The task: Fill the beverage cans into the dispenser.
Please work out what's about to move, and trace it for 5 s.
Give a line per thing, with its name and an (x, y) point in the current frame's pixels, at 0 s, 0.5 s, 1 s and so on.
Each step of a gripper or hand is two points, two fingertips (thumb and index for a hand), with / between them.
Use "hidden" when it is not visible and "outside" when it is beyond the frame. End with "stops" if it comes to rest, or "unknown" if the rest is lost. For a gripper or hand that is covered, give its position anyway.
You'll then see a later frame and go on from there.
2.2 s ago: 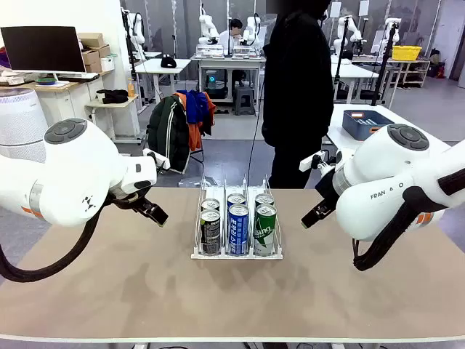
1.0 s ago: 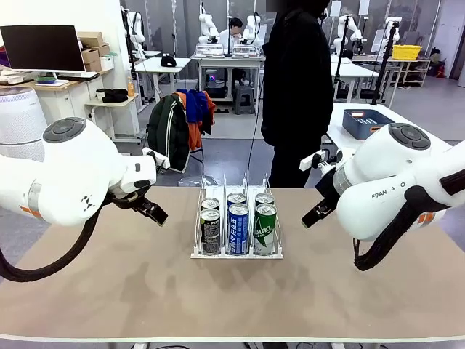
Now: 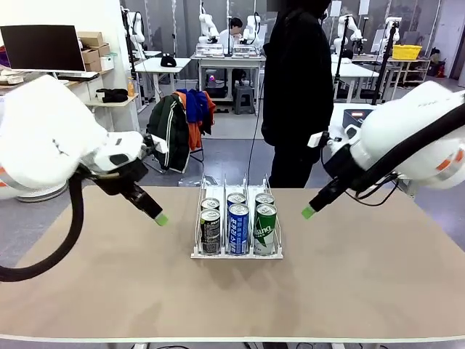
robot's left gripper: (163, 225)/(147, 210) (141, 206)/(133, 191) (142, 207)/(134, 191) (141, 207)/(133, 192) (117, 142)/(107, 129) (108, 127)/(99, 112) (107, 119)/(97, 105) (107, 120)/(97, 105) (107, 120)/(97, 105) (107, 119)/(98, 104) (108, 87)/(95, 77)
robot's right gripper: (319, 203)/(305, 214) (339, 178)/(331, 189) (340, 176)/(331, 186) (362, 99)/(351, 101) (370, 82)/(357, 84) (379, 81)/(363, 85) (380, 81)/(364, 85) (398, 63)/(386, 68) (405, 44)/(393, 49) stops

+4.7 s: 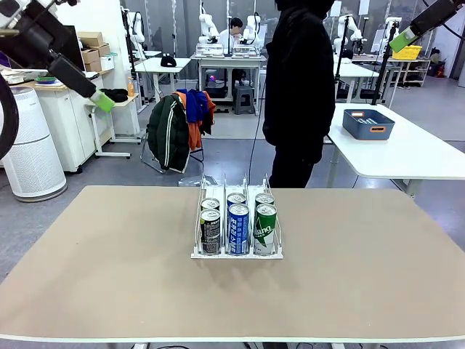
blue-gray plastic bin: (368, 124) (368, 124) (368, 124) (368, 124) (368, 124) (367, 119) (366, 107) (365, 94) (353, 92) (320, 98) (275, 109)
hand on the left: outside outside outside outside outside outside outside outside (341, 92)/(336, 100) (306, 95)/(301, 102) (247, 100)/(243, 107)
hand on the right: outside outside outside outside outside outside outside outside (352, 81)/(357, 80) (333, 88)/(338, 87) (300, 98)/(307, 100)
robot's left gripper: (110, 109)/(99, 97) (105, 77)/(92, 68) (101, 62)/(88, 54) (90, 52)/(79, 48) stops
robot's right gripper: (404, 43)/(392, 49) (404, 43)/(392, 49) (406, 43)/(394, 48) (415, 38)/(404, 39) stops

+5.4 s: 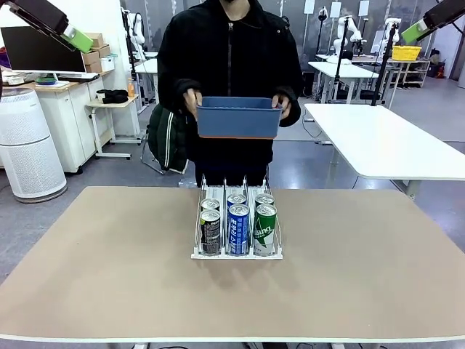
blue beverage can: hidden hidden (220, 123) (222, 122) (224, 121) (228, 113) (182, 67) (143, 76) (131, 88) stops
blue-gray plastic bin: (238, 118) (232, 124) (227, 128) (229, 127) (230, 125) (232, 122) (237, 117) stops
yellow shopping basket: hidden hidden hidden hidden hidden (436, 57) (435, 58) (437, 62) (437, 65) (434, 69) (433, 73)
hand on the left: (200, 105)/(196, 111) (192, 111)/(188, 115) (189, 116)/(184, 119) (204, 112)/(200, 119) (219, 109)/(216, 119) (226, 111)/(221, 117) (192, 73)/(179, 77) (161, 81)/(142, 90) (151, 92)/(129, 104) (153, 96)/(129, 106) (153, 98)/(128, 108)
hand on the right: (274, 106)/(282, 110) (268, 112)/(277, 115) (264, 115)/(273, 119) (265, 109)/(274, 118) (265, 103)/(275, 116) (267, 102)/(277, 115) (271, 98)/(282, 113) stops

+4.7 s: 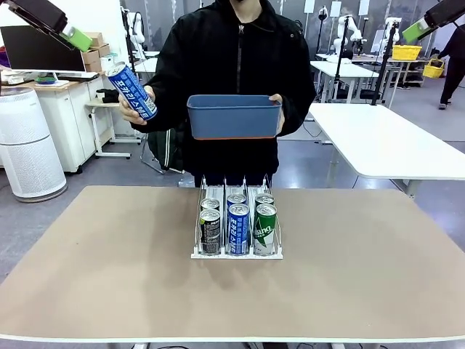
yellow shopping basket: (433, 71) (433, 75) (433, 79) (430, 86) (432, 91) (443, 101) hidden hidden hidden hidden hidden
robot's left gripper: (89, 51)/(78, 47) (89, 51)/(78, 47) (89, 51)/(78, 47) (82, 44)/(68, 37) (93, 46)/(75, 35) (101, 56)/(84, 45) (105, 61)/(88, 49) (118, 78)/(104, 66) (118, 82)/(106, 69) (119, 85)/(107, 73) (122, 87)/(110, 76)

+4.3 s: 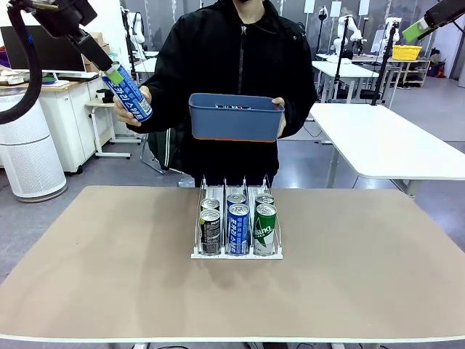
hand on the left: (150, 99)/(124, 108) (149, 99)/(123, 109) (148, 100)/(122, 109) (147, 100)/(121, 109) (147, 100)/(121, 109) (146, 101)/(120, 110) (145, 103)/(119, 111) (145, 103)/(119, 111) (145, 103)/(119, 111) (143, 99)/(112, 111) (140, 93)/(100, 111)
robot's left gripper: (118, 84)/(106, 71) (121, 86)/(109, 74) (123, 90)/(112, 78) (126, 90)/(115, 80) (125, 91)/(119, 85) (120, 91)/(118, 90) (123, 94)/(116, 87) stops

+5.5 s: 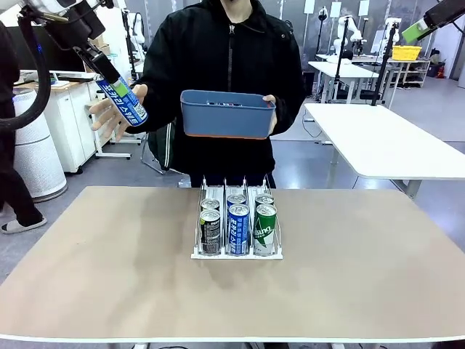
blue beverage can: (121, 98) (121, 99) (120, 100) (130, 109) (148, 133) (177, 168) (190, 183) (191, 184) (215, 202) (236, 218) (239, 223)
blue-gray plastic bin: (227, 114) (231, 112) (234, 110) (234, 111) (235, 112) stops
hand on the left: (137, 88)/(89, 111) (166, 91)/(145, 118) (189, 92)/(190, 123) (190, 94)/(191, 124) (191, 95)/(193, 125) (193, 96)/(194, 125) (195, 97)/(196, 126) (194, 97)/(195, 127) outside outside outside
hand on the right: (263, 98)/(273, 113) (267, 96)/(277, 111) (270, 94)/(280, 109) (269, 95)/(279, 110) (270, 96)/(280, 111) (272, 96)/(281, 111) stops
robot's left gripper: (123, 95)/(117, 89) (122, 98)/(115, 91) (122, 98)/(115, 91) (126, 101)/(118, 94) (153, 129)/(142, 121) (182, 170)/(172, 159) (196, 182)/(185, 171) (198, 182)/(187, 172) (229, 204)/(214, 191) (245, 219)/(231, 206) (249, 223)/(235, 210)

